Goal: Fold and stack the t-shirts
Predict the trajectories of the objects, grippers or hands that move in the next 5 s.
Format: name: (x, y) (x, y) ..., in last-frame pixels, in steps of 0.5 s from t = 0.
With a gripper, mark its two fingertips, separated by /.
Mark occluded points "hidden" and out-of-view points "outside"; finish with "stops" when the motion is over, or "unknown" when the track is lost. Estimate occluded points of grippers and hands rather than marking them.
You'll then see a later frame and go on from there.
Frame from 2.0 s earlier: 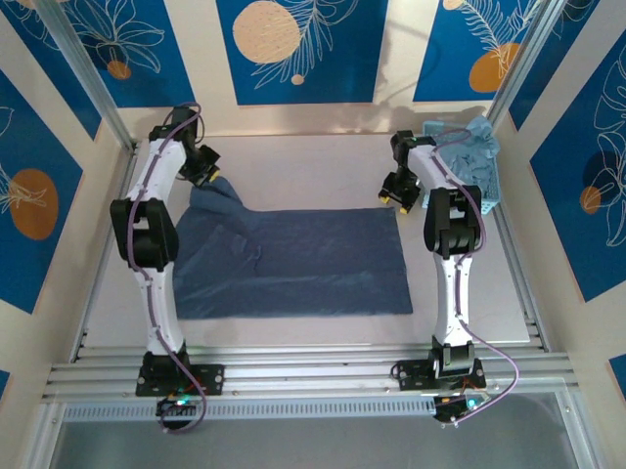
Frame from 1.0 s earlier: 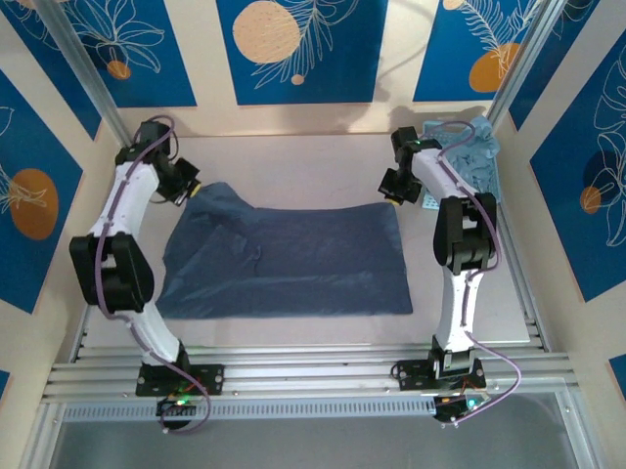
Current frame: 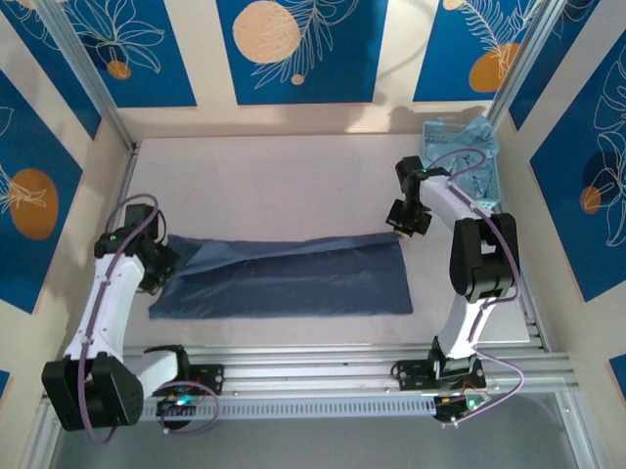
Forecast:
dark blue t-shirt: (282, 278) (282, 279) (282, 280) (282, 280) (282, 280) (282, 280) (283, 280) (290, 270) (299, 258) stops
robot's left gripper: (164, 276)/(164, 276) (166, 304)/(166, 304) (170, 318)/(170, 318) (170, 318)/(170, 318) (151, 296)/(161, 278) (165, 261)/(175, 245) (167, 255)/(173, 248) (171, 230)/(174, 226) (205, 249)/(218, 241) (245, 293)/(260, 294) (206, 328)/(221, 316)
robot's right gripper: (403, 232)/(404, 232) (404, 241)/(405, 241) (404, 250)/(404, 251) (405, 255)/(406, 255) (405, 253)/(416, 258) (379, 240)/(389, 244) (374, 244)/(382, 248) (382, 212)/(387, 215) (364, 204)/(377, 211) (351, 230)/(364, 236) (348, 231)/(362, 237)

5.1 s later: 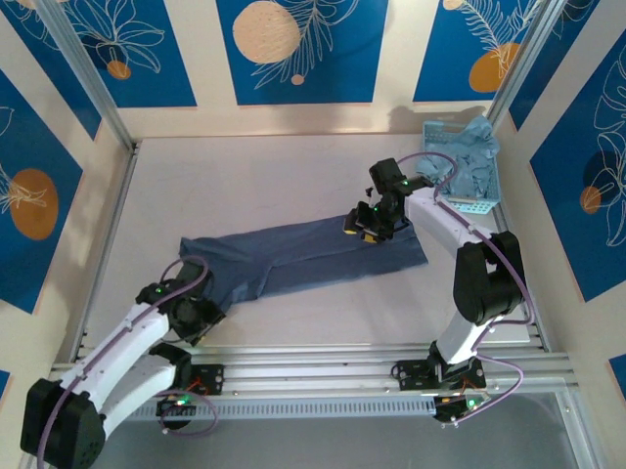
robot's left gripper: (204, 334)/(218, 321) (214, 325)/(223, 315) (219, 308)/(219, 308) (228, 293)/(228, 293) (242, 286)/(242, 286) (249, 281)/(249, 281) (261, 278)/(261, 278) (262, 285)/(262, 285) (229, 282)/(229, 282) (206, 293)/(206, 293) (195, 294)/(195, 294)

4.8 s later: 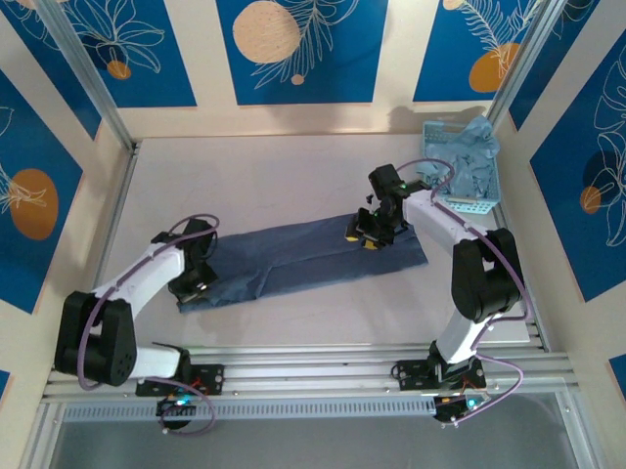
dark blue t-shirt: (299, 258) (299, 258) (299, 257) (303, 246) (307, 236) stops
robot's left gripper: (198, 295)/(198, 295) (192, 291)/(199, 287) (205, 286)/(214, 278) (224, 277)/(228, 272) (244, 186)/(247, 181) (277, 161)/(280, 154) (256, 177)/(266, 163) (265, 332)/(281, 324) (275, 331)/(291, 323) (290, 327)/(293, 325) (294, 325)/(294, 325)
robot's right gripper: (350, 238)/(363, 244) (353, 242)/(366, 248) (377, 227)/(388, 233) (382, 234)/(392, 238) (353, 288)/(364, 294) (314, 289)/(325, 298) (328, 245)/(344, 259) (363, 288)/(379, 297) (362, 294)/(377, 302) (359, 299)/(373, 306) (355, 311)/(364, 314)

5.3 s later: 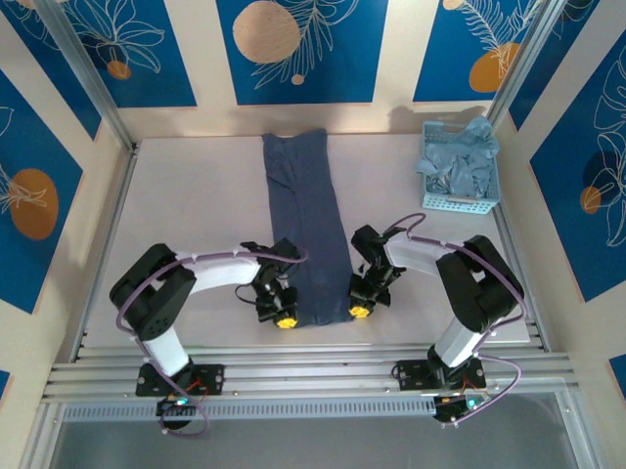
dark blue t-shirt: (308, 233) (305, 244) (304, 225) (304, 217) (304, 210) (304, 208) (304, 207) (305, 206) (306, 201) (304, 207) (303, 255)
robot's left gripper: (291, 326)/(291, 326) (272, 334)/(272, 334) (272, 294)/(272, 293) (270, 254)/(270, 254) (276, 222)/(276, 222) (271, 218)/(281, 212) (254, 254)/(269, 242) (268, 268)/(273, 263) (276, 255)/(276, 255) (271, 249)/(271, 249) (270, 291)/(270, 291)
robot's right gripper: (355, 313)/(356, 314) (346, 330)/(347, 330) (341, 291)/(342, 291) (334, 243)/(335, 244) (332, 216)/(332, 216) (328, 211)/(335, 216) (341, 221)/(357, 231) (334, 255)/(350, 265) (335, 254)/(337, 255) (337, 249)/(338, 250) (340, 304)/(341, 304)

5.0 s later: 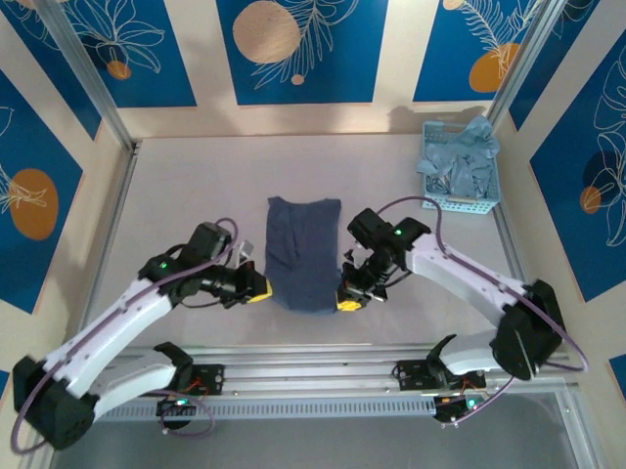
dark blue t-shirt: (303, 255) (302, 269) (302, 257) (301, 245) (301, 245) (302, 243) (261, 219) (191, 181) (179, 177) stops
robot's left gripper: (269, 292)/(269, 292) (268, 278)/(268, 278) (271, 218)/(271, 218) (254, 218)/(269, 206) (304, 285)/(314, 265) (329, 280)/(334, 265) (300, 239)/(300, 238) (222, 195)/(222, 194) (195, 202)/(196, 200) (193, 206)/(211, 178) (163, 224)/(193, 200)
robot's right gripper: (341, 305)/(341, 306) (333, 276)/(334, 276) (324, 214)/(324, 215) (328, 204)/(342, 213) (337, 245)/(351, 256) (354, 243)/(366, 254) (358, 245)/(369, 257) (357, 243)/(368, 254) (346, 238)/(357, 249) (342, 201)/(360, 220) (378, 183)/(403, 204)

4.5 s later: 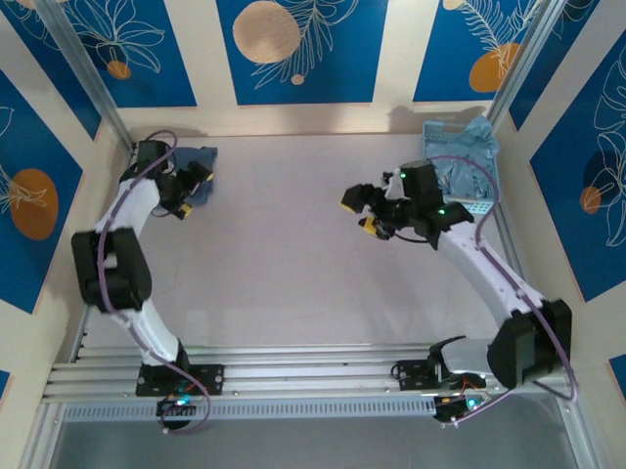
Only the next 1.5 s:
robot's left gripper: (193, 206)/(210, 179) (164, 223)/(193, 199) (162, 269)/(198, 262) (173, 228)/(206, 223)
robot's right gripper: (342, 203)/(360, 221) (377, 183)/(402, 204) (402, 236)/(435, 243) (402, 217)/(434, 221)

